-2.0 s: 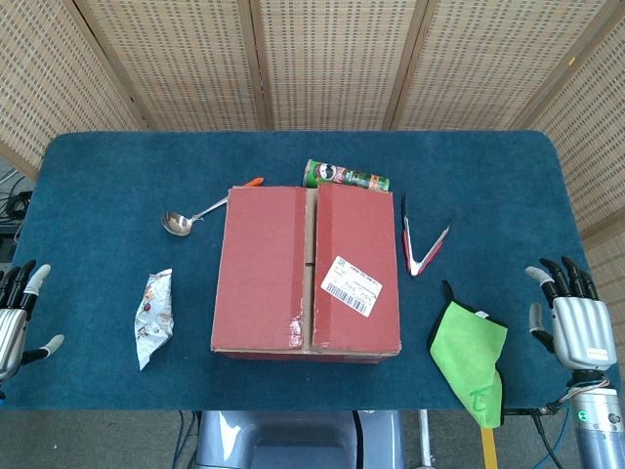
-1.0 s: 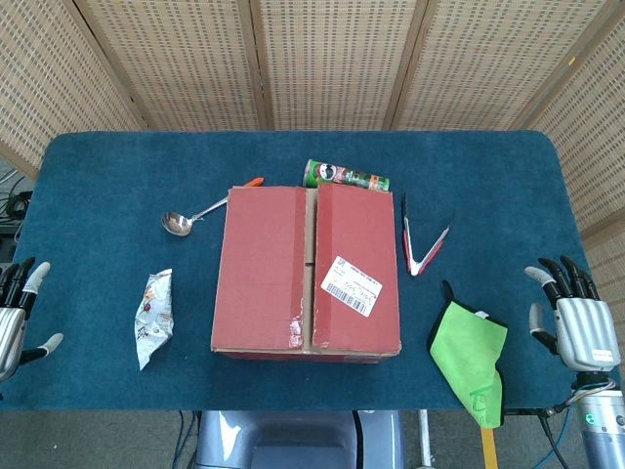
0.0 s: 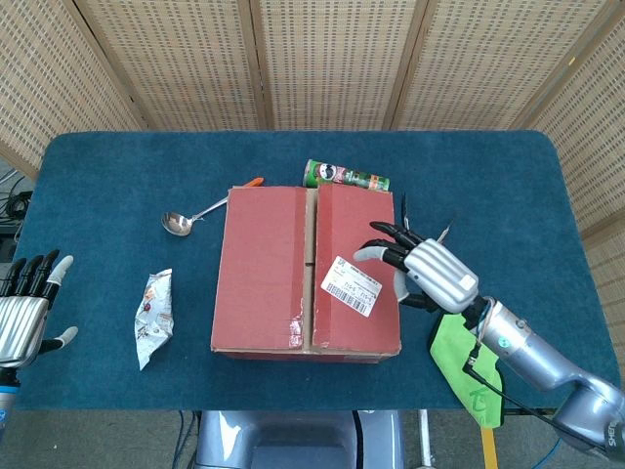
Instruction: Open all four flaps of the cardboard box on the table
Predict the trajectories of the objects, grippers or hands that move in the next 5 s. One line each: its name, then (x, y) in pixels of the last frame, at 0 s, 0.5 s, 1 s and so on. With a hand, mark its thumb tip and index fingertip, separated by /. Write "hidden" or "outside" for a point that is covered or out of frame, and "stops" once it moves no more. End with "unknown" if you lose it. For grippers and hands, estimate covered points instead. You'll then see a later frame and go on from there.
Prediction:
red cardboard box: (307, 274) (307, 274) (307, 274) (307, 273) (308, 272) (310, 271) (324, 267) (341, 264) (355, 262) (364, 260) (342, 266)
left robot hand: (75, 329)/(71, 258) (73, 328)/(68, 257) (72, 329)/(66, 258) (72, 331)/(67, 259) (74, 332)/(70, 260) (79, 333)/(76, 262) (82, 332)/(79, 261) (83, 331)/(81, 260) (83, 331)/(81, 260) (84, 331)/(82, 260) (92, 326)/(94, 256)
right robot hand: (399, 275)/(355, 256) (337, 283)/(297, 272) (324, 282)/(291, 272) (331, 278)/(307, 272) (346, 262)/(328, 265) (378, 235)/(359, 234) (423, 211)/(404, 211) (447, 203)/(427, 203) (459, 197)/(441, 198) (468, 199)/(457, 191) (481, 201)/(465, 187)

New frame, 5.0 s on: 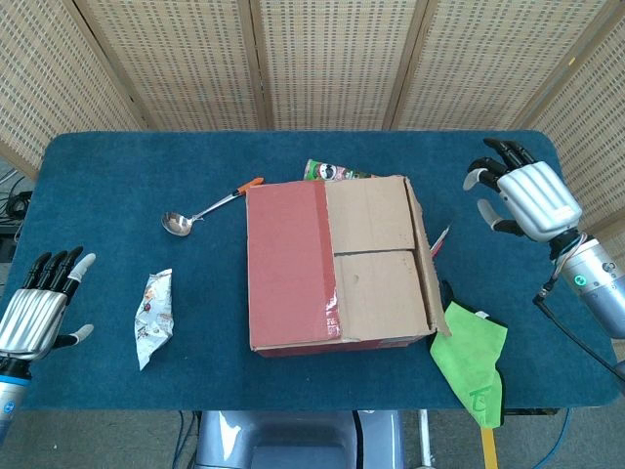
left robot hand: (92, 326)/(94, 256) (114, 314)/(134, 244) (162, 304)/(203, 241) (220, 303)/(277, 252) (297, 314)/(326, 264) (328, 281)/(351, 258) (340, 285)/(355, 268) (333, 283)/(339, 265) (325, 279)/(329, 260) (298, 275)/(302, 254) (238, 274)/(240, 250)
right robot hand: (481, 201)/(465, 187) (494, 219)/(477, 181) (505, 237)/(491, 197) (511, 247)/(498, 206) (511, 249)/(498, 209) (510, 248)/(497, 208) (514, 248)/(501, 208) (517, 247)/(504, 206) (516, 246)/(504, 204) (515, 244)/(504, 202) (513, 242)/(502, 201)

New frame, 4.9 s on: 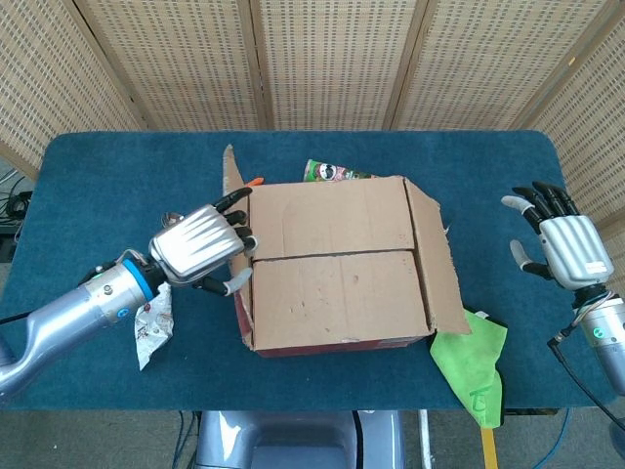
red cardboard box: (343, 265) (332, 268) (327, 268) stops
left robot hand: (250, 271)/(254, 248) (188, 287)/(186, 259) (188, 290)/(205, 234) (215, 269)/(233, 207) (234, 251)/(258, 194) (254, 257)/(280, 199) (269, 261)/(295, 202) (273, 262)/(299, 204) (273, 261)/(297, 201) (267, 257)/(296, 191) (260, 234)/(283, 161)
right robot hand: (514, 241)/(503, 200) (508, 242)/(496, 201) (508, 245)/(496, 204) (509, 251)/(497, 209) (510, 252)/(500, 211) (513, 252)/(503, 211) (518, 252)/(507, 211) (523, 252)/(513, 211) (526, 253)/(517, 211) stops

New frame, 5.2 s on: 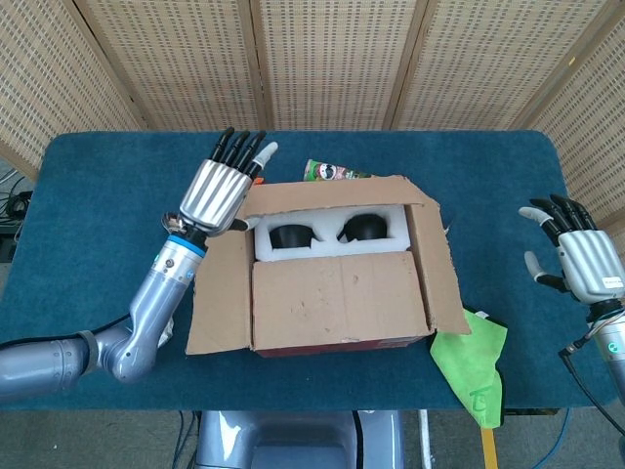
red cardboard box: (326, 268) (326, 261) (326, 254) (326, 248) (326, 250) (325, 261) stops
left robot hand: (258, 220)/(275, 146) (247, 178)/(257, 102) (251, 168)/(259, 93) (253, 161)/(257, 87) (251, 162)/(255, 87) (250, 163)/(254, 90) (265, 192)/(263, 146) (280, 227)/(268, 198) (282, 262)/(272, 232) (286, 281)/(276, 250) (288, 289)/(279, 258)
right robot hand: (528, 252)/(520, 210) (527, 252)/(518, 211) (533, 253)/(524, 211) (539, 254)/(530, 212) (542, 255)/(533, 213) (542, 256)/(534, 214) (542, 257)/(534, 215) (542, 258)/(535, 216) (544, 259)/(536, 217) stops

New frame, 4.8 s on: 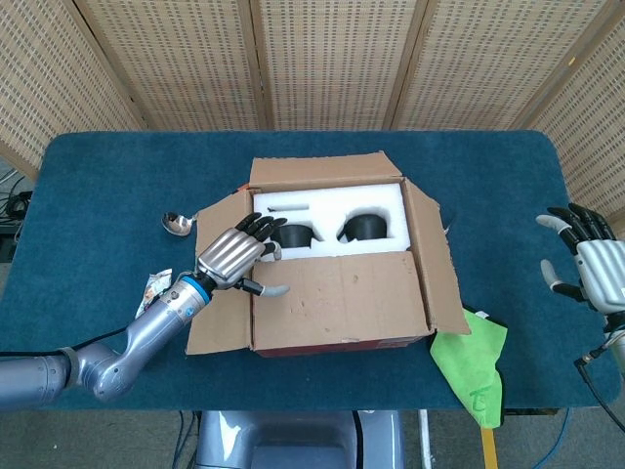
red cardboard box: (325, 260) (325, 260) (325, 260) (325, 260) (325, 260) (325, 261) (327, 272) (328, 287) stops
left robot hand: (288, 288)/(278, 258) (288, 291)/(279, 259) (281, 283)/(275, 256) (281, 290)/(283, 260) (277, 311)/(288, 276) (272, 346)/(295, 325) (266, 375)/(293, 358) (259, 378)/(284, 355) (228, 338)/(249, 290) (167, 306)/(174, 251) (121, 317)/(115, 265)
right robot hand: (545, 261)/(538, 219) (547, 262)/(540, 219) (545, 260)/(538, 218) (542, 259)/(535, 217) (542, 259)/(534, 217) (541, 259)/(534, 217) (542, 259)/(535, 217) (544, 259)/(536, 217) (549, 262)/(544, 220) (548, 269)/(543, 227) (550, 287)/(548, 243)

